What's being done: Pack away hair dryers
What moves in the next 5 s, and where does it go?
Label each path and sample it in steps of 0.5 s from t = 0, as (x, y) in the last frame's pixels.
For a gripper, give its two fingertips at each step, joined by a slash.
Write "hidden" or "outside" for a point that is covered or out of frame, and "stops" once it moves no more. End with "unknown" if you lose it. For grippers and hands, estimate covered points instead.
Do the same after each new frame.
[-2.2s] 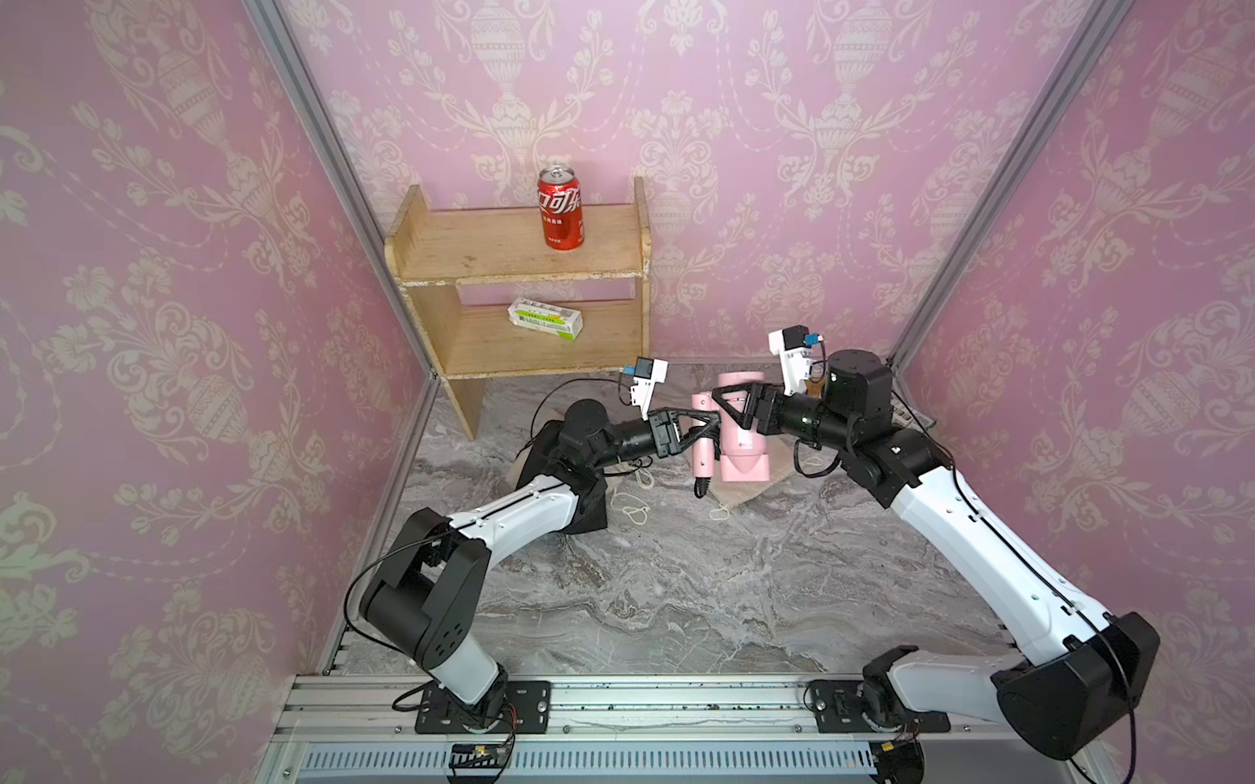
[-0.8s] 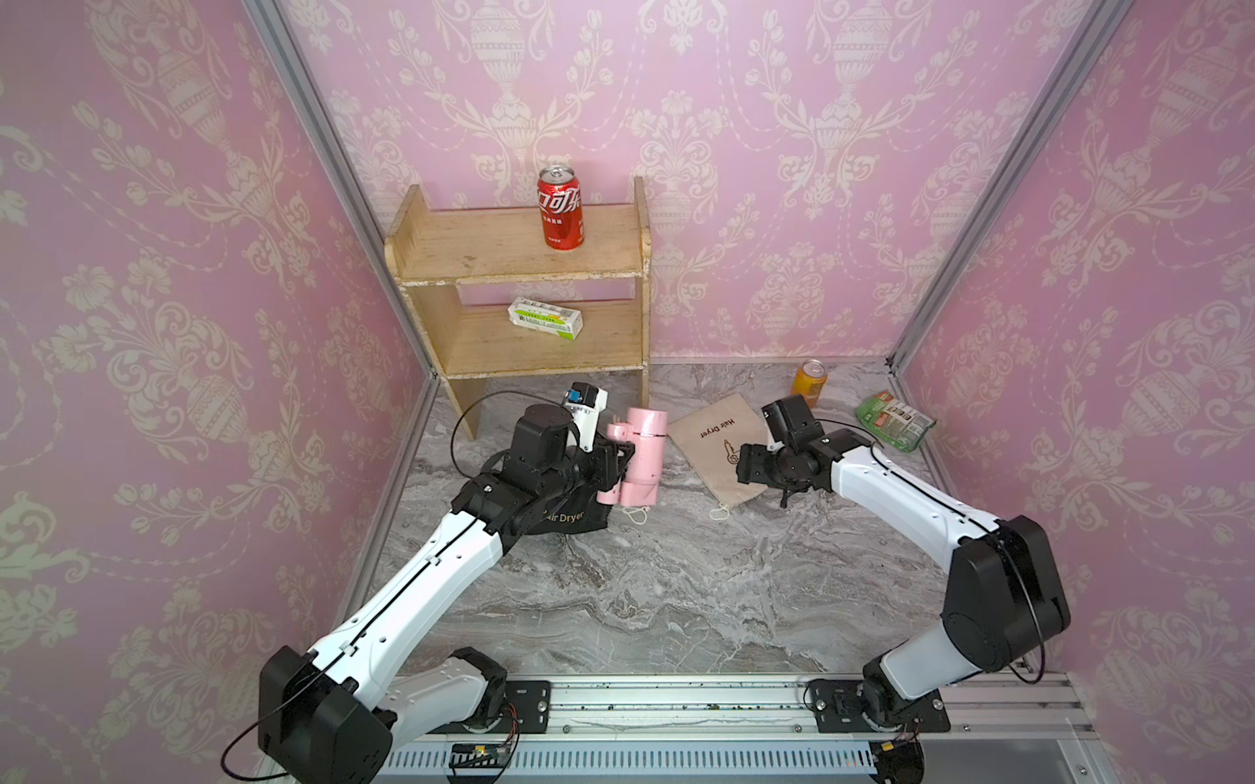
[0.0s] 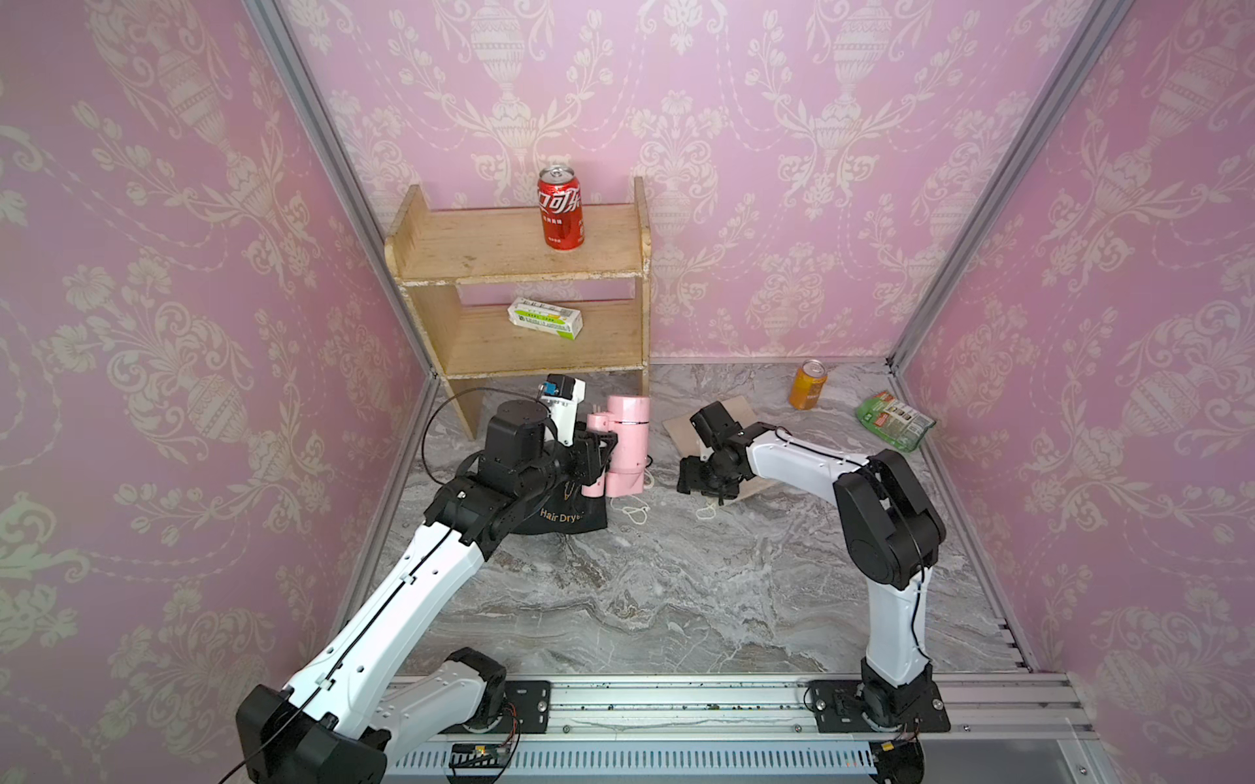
pink hair dryer: (620, 449) (618, 455) (630, 453) (630, 452) (631, 451) (627, 457) (617, 482) (611, 490) (609, 498) (607, 506) (608, 528)
beige drawstring bag: (720, 451) (712, 463) (714, 466) (714, 466) (714, 466) (712, 468) (703, 478) (692, 499) (691, 495) (691, 492) (687, 481)
robot's left gripper: (597, 435)/(616, 438) (595, 441)/(614, 444) (606, 441)/(625, 443) (611, 441)/(628, 442) (608, 440)/(626, 441) (606, 440)/(624, 441) (592, 474)/(610, 475) (591, 475)/(609, 476) (592, 475)/(610, 475) (589, 478)/(607, 479) (584, 522)/(601, 521)
robot's right gripper: (678, 488)/(707, 491) (674, 483)/(704, 482) (702, 499)/(724, 483) (706, 512)/(720, 496) (703, 509)/(713, 496) (702, 504)/(703, 503) (686, 502)/(688, 501) (662, 532)/(672, 525) (671, 524)/(677, 519) (672, 520)/(672, 519) (668, 484)/(668, 484)

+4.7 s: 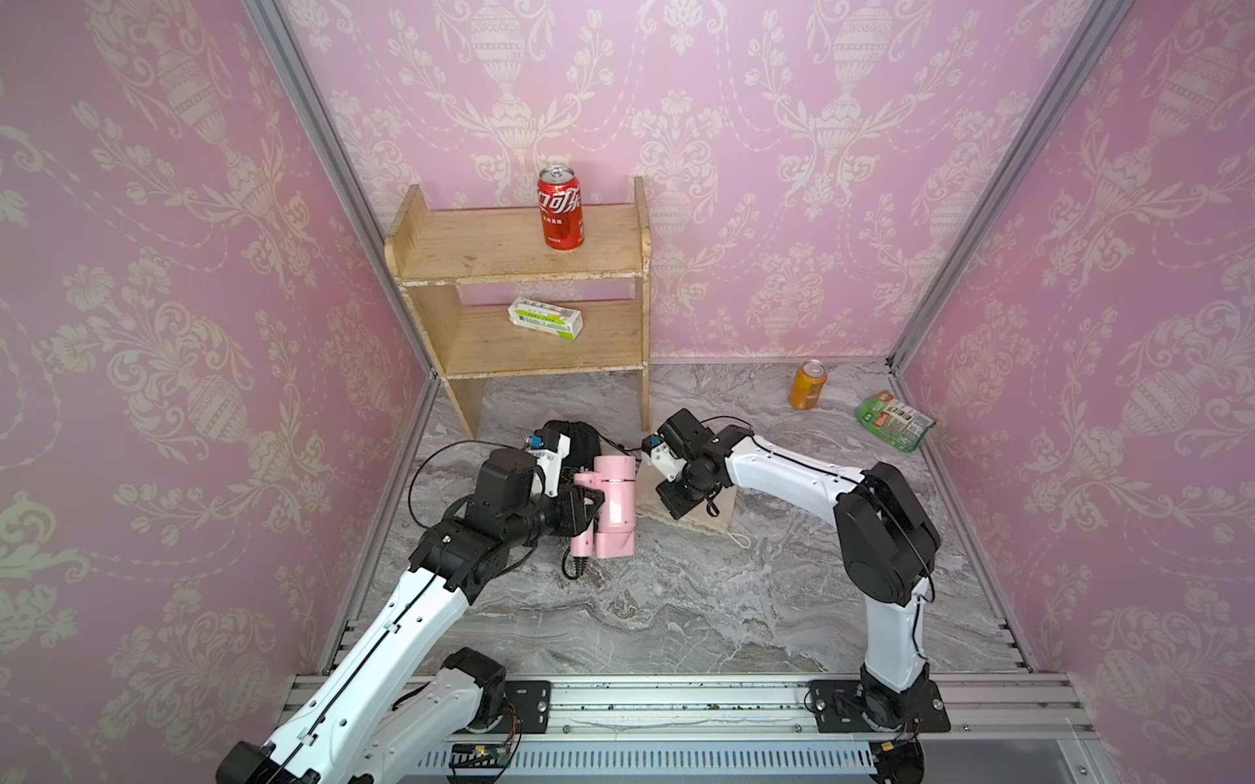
pink hair dryer: (606, 510) (610, 541) (637, 549) (655, 531) (661, 531) (655, 518) (651, 509) (644, 497) stops
beige drawstring bag: (690, 490) (684, 474) (680, 472) (682, 470) (680, 476) (676, 474) (672, 468) (665, 455) (663, 450) (667, 451) (671, 456)
robot's left gripper: (585, 496)/(603, 497) (590, 530)/(607, 529) (621, 535)/(638, 535) (637, 515)/(654, 517) (645, 512)/(661, 513) (638, 498)/(653, 498) (633, 490)/(647, 489) (629, 477)/(644, 476) stops
robot's right gripper: (668, 504)/(669, 504) (668, 473)/(668, 473) (667, 465)/(668, 465) (668, 467)/(668, 467) (664, 475)/(664, 474) (666, 488)/(666, 487) (664, 495)/(664, 494) (655, 501)/(656, 501) (651, 499)/(651, 499) (661, 501)/(662, 501) (664, 500)/(665, 499)

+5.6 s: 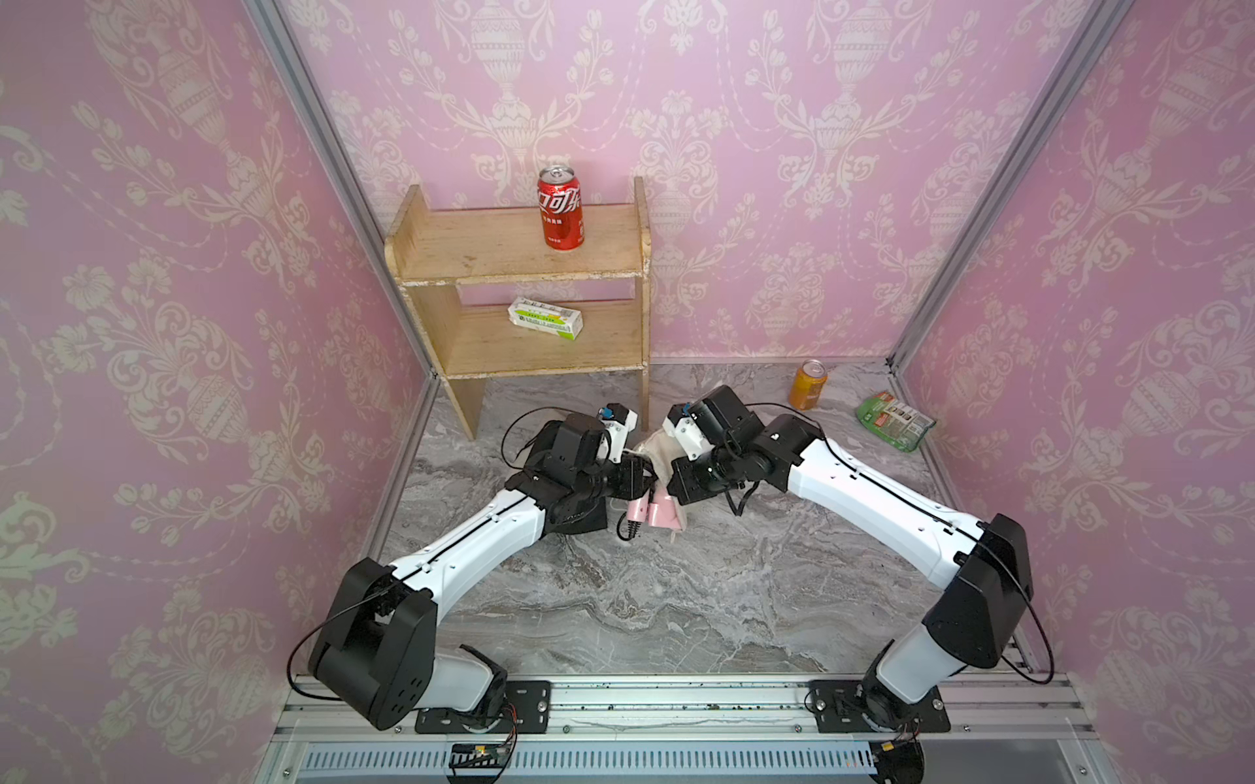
pink hair dryer: (657, 494) (673, 517) (683, 524) (683, 519) (682, 510) (682, 505) (690, 513) (700, 519) (707, 519) stops
beige drawstring bag: (677, 463) (719, 500) (740, 512) (735, 503) (724, 489) (717, 483) (726, 504) (734, 521) (740, 521) (745, 521) (735, 517)
robot's left gripper: (644, 470)/(660, 471) (661, 492)/(675, 494) (673, 500)/(684, 502) (670, 487)/(681, 487) (668, 476)/(679, 476) (670, 477)/(682, 477) (676, 497)/(689, 496) (677, 495)/(696, 494) (673, 484)/(694, 486) (640, 517)/(663, 519) (646, 522)/(667, 522)
robot's right gripper: (669, 489)/(670, 489) (676, 482)/(677, 482) (675, 483)/(676, 483) (688, 502)/(688, 501) (681, 507)/(682, 507) (672, 505)/(672, 505) (678, 500)/(678, 500) (696, 498)/(696, 498) (704, 490)/(704, 490) (716, 482)/(716, 482) (714, 475)/(714, 475)

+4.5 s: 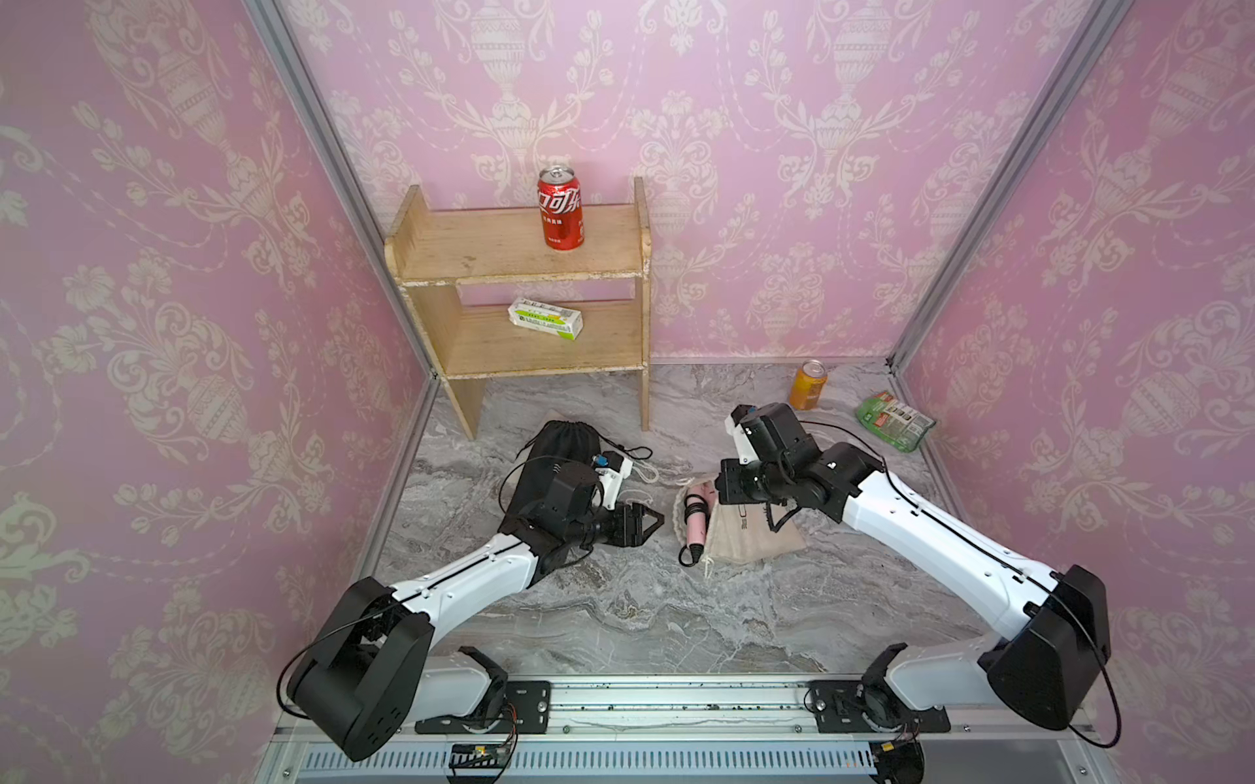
pink hair dryer: (714, 519) (710, 515) (708, 514) (702, 498) (710, 498) (710, 490) (718, 481) (731, 461) (740, 456) (731, 466) (716, 474)
beige drawstring bag: (745, 521) (735, 517) (737, 517) (702, 492) (704, 492) (712, 476) (715, 471) (730, 449) (733, 446) (726, 457) (712, 463)
robot's left gripper: (640, 517)/(663, 519) (646, 522)/(667, 522) (663, 504)/(678, 503) (690, 461)/(691, 461) (683, 459)/(684, 459) (686, 467)/(687, 467) (691, 462)/(692, 462) (714, 463)/(714, 463) (737, 474)/(738, 474) (726, 493)/(731, 493) (688, 521)/(714, 520)
robot's right gripper: (716, 482)/(716, 482) (714, 475)/(714, 475) (714, 474)/(714, 474) (724, 464)/(724, 464) (738, 454)/(739, 454) (740, 434)/(740, 435) (740, 437)/(740, 437) (743, 386)/(743, 386) (726, 395)/(727, 395) (728, 449)/(734, 446) (730, 450)/(762, 443)

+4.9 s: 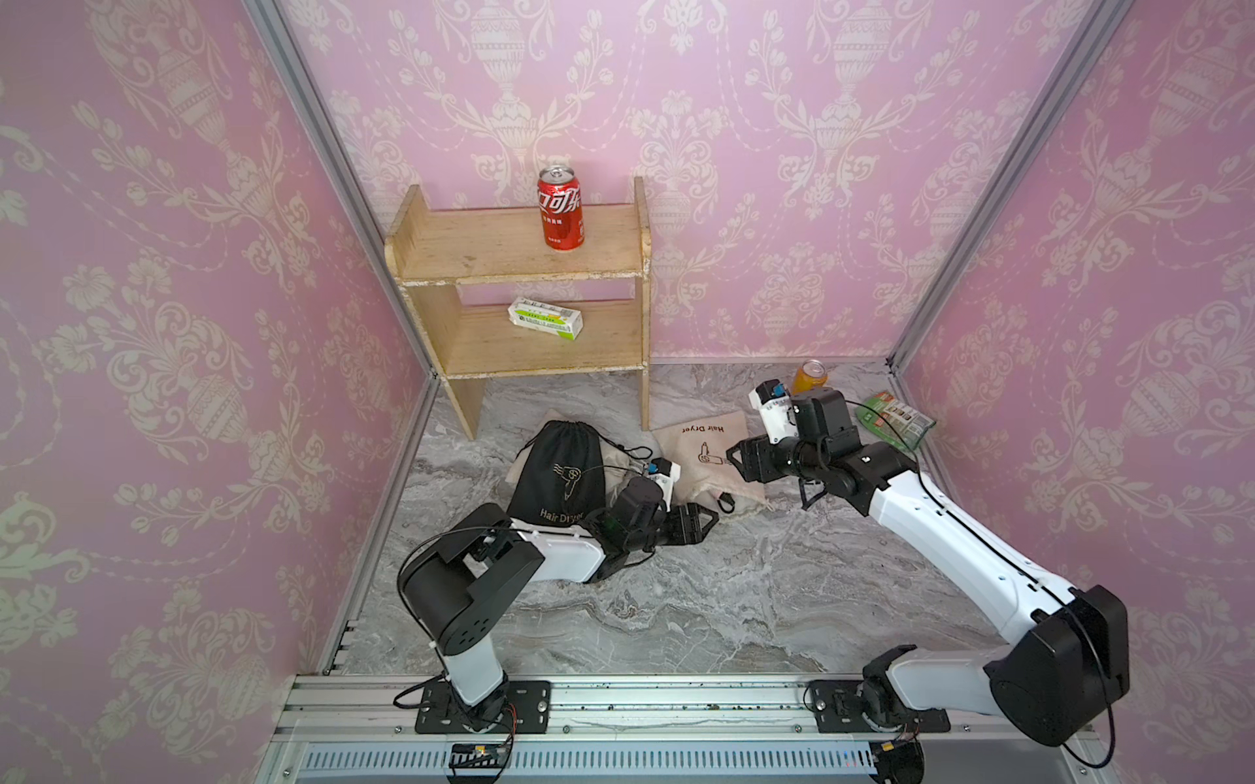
robot's left gripper: (691, 519)/(717, 517) (642, 537)/(672, 544) (651, 535)/(680, 552) (659, 518)/(683, 533) (675, 523)/(680, 526) (673, 509)/(673, 509) (670, 519)/(671, 520) (666, 528)/(666, 528) (660, 530)/(661, 531) (655, 497)/(656, 498) (660, 485)/(660, 485)
robot's right gripper: (727, 453)/(758, 444) (742, 451)/(774, 454) (752, 469)/(784, 476) (754, 465)/(785, 472) (758, 463)/(789, 470) (768, 489)/(800, 496) (764, 519)/(796, 527) (757, 519)/(788, 526) (758, 523)/(783, 526) (754, 518)/(776, 517) (731, 526)/(750, 520)

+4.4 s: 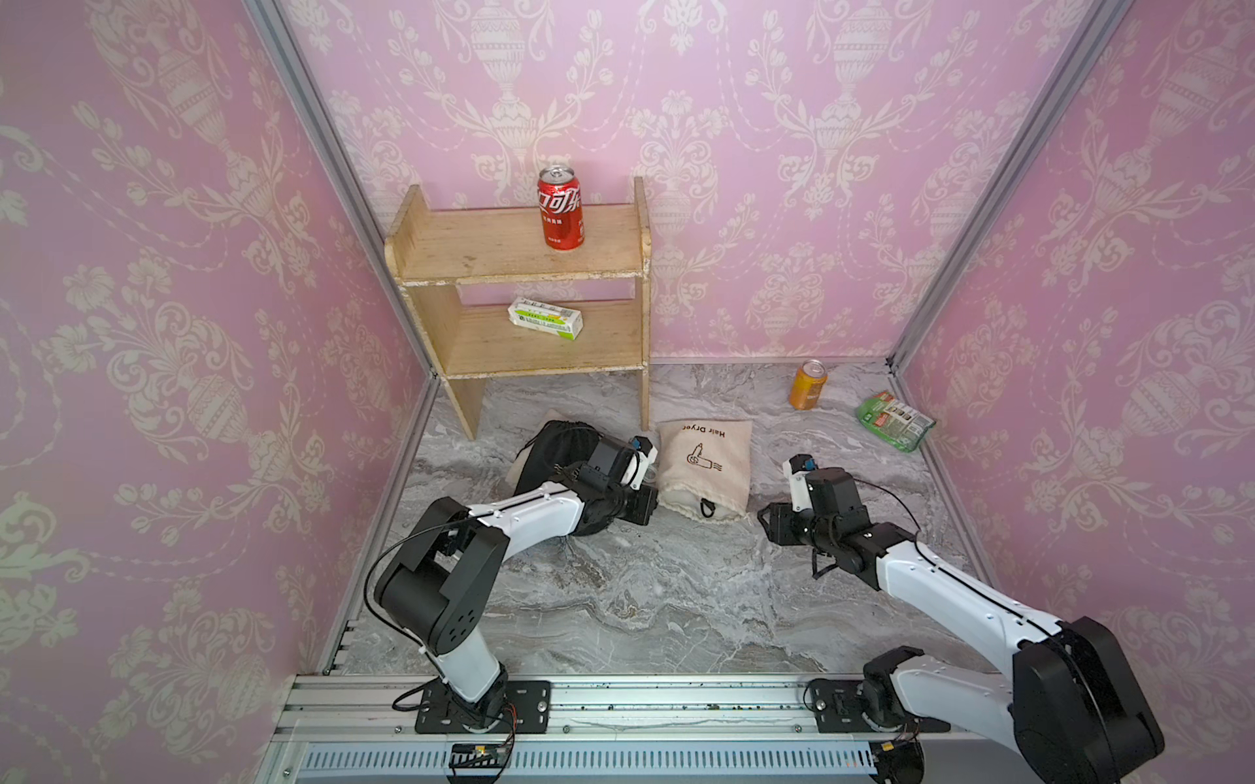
pink hair dryer: (706, 476) (703, 475) (699, 474) (696, 472) (705, 466) (714, 460) (724, 451) (733, 446) hidden hidden hidden
beige drawstring bag: (704, 468) (705, 467) (705, 466) (706, 465) (709, 459) (712, 454) (718, 443) (724, 441) (738, 447) stops
robot's left gripper: (655, 505)/(655, 505) (658, 488)/(659, 488) (661, 480)/(662, 480) (664, 479)/(664, 479) (664, 479)/(665, 479) (663, 471)/(664, 471) (660, 455)/(661, 455) (651, 450)/(651, 450) (642, 410)/(643, 410) (622, 408)/(622, 408) (615, 413)/(616, 413)
robot's right gripper: (758, 514)/(780, 514) (735, 528)/(756, 523) (726, 527)/(743, 521) (720, 522)/(730, 518) (725, 512)/(725, 512) (777, 486)/(778, 486) (837, 467)/(838, 467) (878, 453)/(879, 453) (900, 427)/(900, 427) (905, 420)/(906, 421) (897, 415)/(898, 415)

